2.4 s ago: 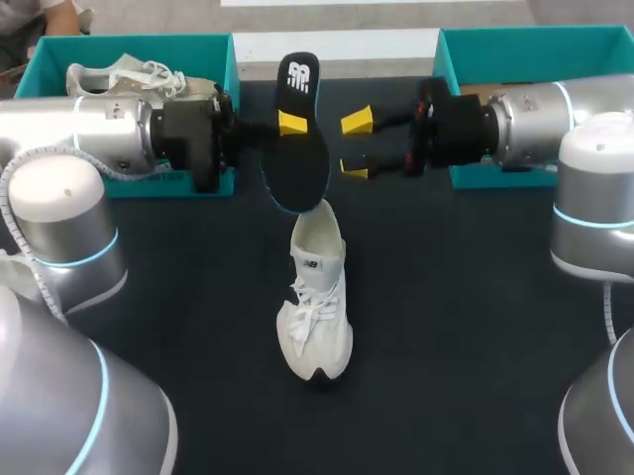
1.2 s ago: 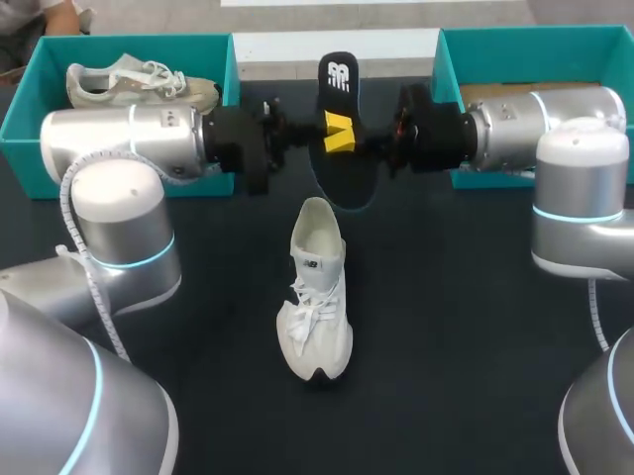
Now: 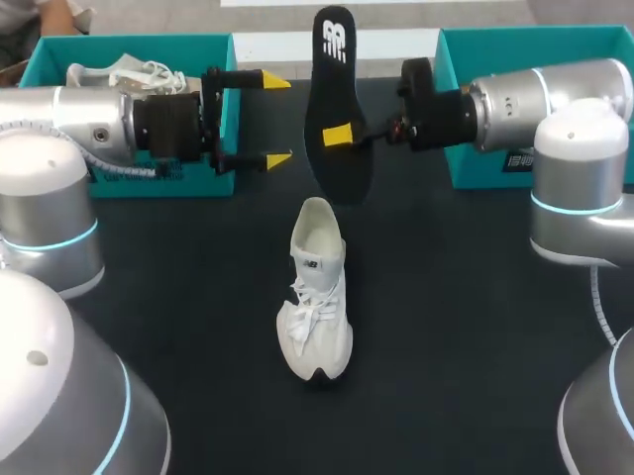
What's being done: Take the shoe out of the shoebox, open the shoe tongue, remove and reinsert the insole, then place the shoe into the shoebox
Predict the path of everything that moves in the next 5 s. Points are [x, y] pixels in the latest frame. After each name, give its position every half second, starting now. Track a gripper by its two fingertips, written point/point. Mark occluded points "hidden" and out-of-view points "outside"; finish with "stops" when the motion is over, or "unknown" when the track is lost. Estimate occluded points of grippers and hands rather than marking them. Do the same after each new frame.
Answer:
black insole: [338, 111] [335, 117] [330, 122] [322, 133] [314, 145] [309, 161] [310, 182] [312, 205] [315, 214] [315, 221] [316, 234]
robot's left gripper: [289, 93]/[291, 153] [285, 101]/[286, 162] [263, 158]/[259, 214] [261, 204]/[254, 257] [270, 217]/[259, 266] [282, 206]/[271, 255] [285, 208]/[278, 257] stops
robot's right gripper: [323, 144]/[323, 144] [324, 148]/[324, 148] [317, 162]/[317, 161] [302, 180]/[302, 180] [298, 186]/[298, 186] [297, 195]/[297, 194] [297, 214]/[297, 213] [302, 240]/[302, 239] [303, 246]/[303, 244] [304, 231]/[306, 224] [306, 237]/[306, 237]

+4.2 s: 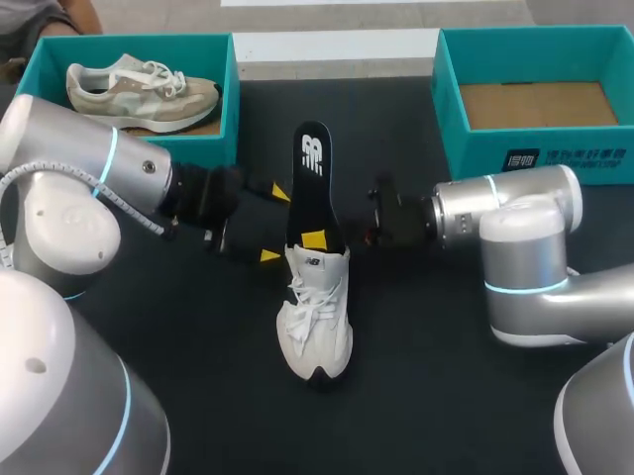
black insole: [315, 213] [316, 226] [316, 239] [316, 249] [315, 259] [315, 268] [318, 271] [318, 279] [318, 285] [318, 286] [318, 291]
robot's right gripper: [303, 245]/[305, 238] [305, 226]/[306, 223] [307, 253]/[307, 253] [306, 247]/[308, 242] [309, 230]/[309, 229] [305, 255]/[305, 255] [305, 235]/[307, 231] [309, 252]/[309, 251] [307, 254]/[309, 254] [310, 238]/[312, 236] [313, 248]/[313, 248]

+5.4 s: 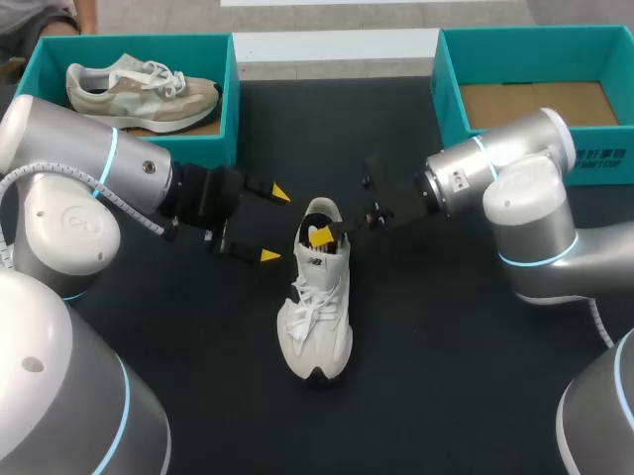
robot's left gripper: [285, 209]/[277, 258] [285, 209]/[277, 258] [285, 209]/[277, 258] [285, 209]/[277, 258] [265, 189]/[248, 240] [225, 155]/[211, 207] [219, 149]/[206, 201] stops
robot's right gripper: [311, 247]/[313, 246] [309, 230]/[312, 228] [306, 193]/[309, 189] [320, 174]/[322, 174] [319, 184]/[319, 184] [322, 197]/[322, 197] [314, 199]/[314, 199] [318, 210]/[318, 210] [324, 225]/[324, 225] [323, 245]/[323, 245] [326, 252]/[326, 252]

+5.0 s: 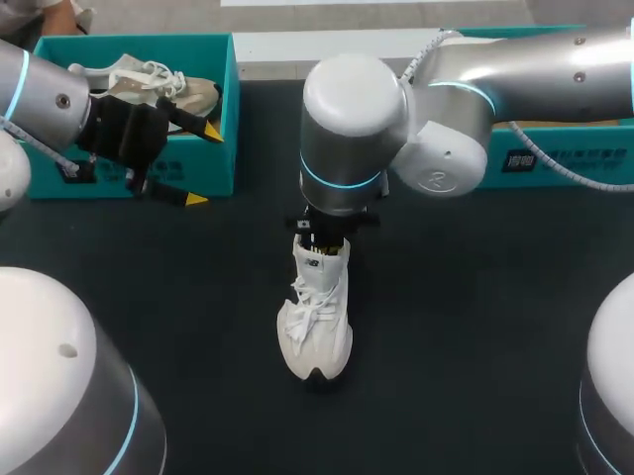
robot's right gripper: [326, 252]/[326, 252] [323, 254]/[323, 254] [321, 239]/[321, 239] [317, 251]/[317, 251] [317, 243]/[317, 243] [322, 254]/[322, 254] [307, 265]/[325, 268] [287, 258]/[339, 264] [287, 259]/[340, 264] [291, 255]/[344, 262] [294, 256]/[350, 263]

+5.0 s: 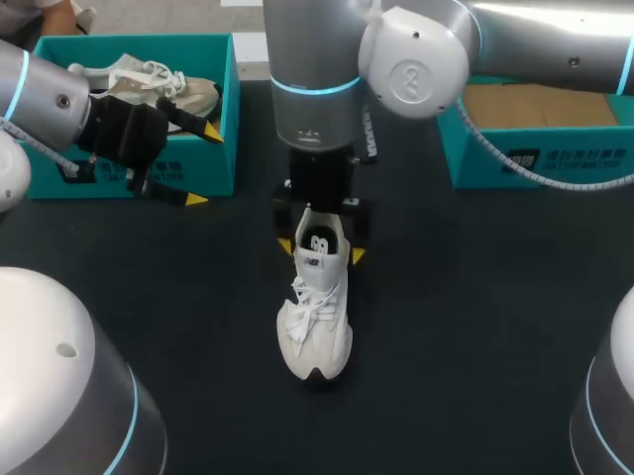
robot's right gripper: [295, 257]/[350, 264] [276, 280]/[335, 288] [290, 276]/[321, 280] [310, 272]/[331, 275] [307, 264]/[327, 267] [311, 242]/[327, 243] [318, 246]/[328, 247] [318, 250]/[330, 251] [303, 203]/[341, 194] [298, 216]/[338, 184] [314, 226]/[332, 183]

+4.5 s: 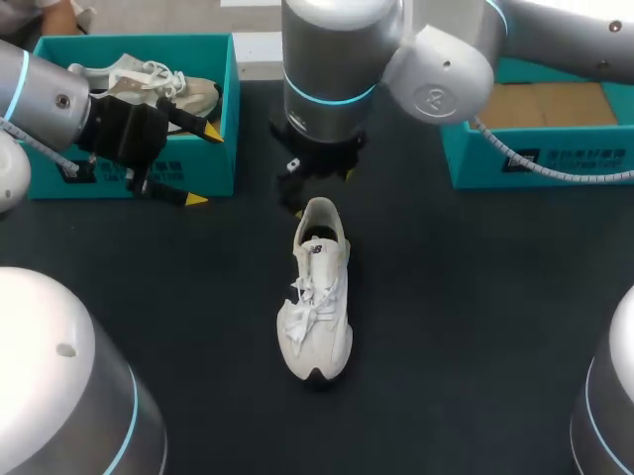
white sneaker: [317, 294] [317, 294] [317, 294] [317, 294] [316, 293] [331, 255] [367, 188] [399, 164] [444, 143] [511, 107] [579, 70]
black insole: [318, 297] [318, 297] [318, 297] [318, 297] [317, 296] [331, 259] [366, 194] [397, 171] [442, 150] [509, 114] [576, 78]
robot's right gripper: [298, 216]/[338, 184] [314, 226]/[332, 183] [321, 230]/[328, 186] [327, 236]/[332, 203] [328, 227]/[331, 218] [335, 197]/[338, 189] [366, 120]/[367, 112] [373, 103]/[375, 95] [438, 71]/[439, 63] [534, 32]/[533, 25] [548, 28]/[547, 21]

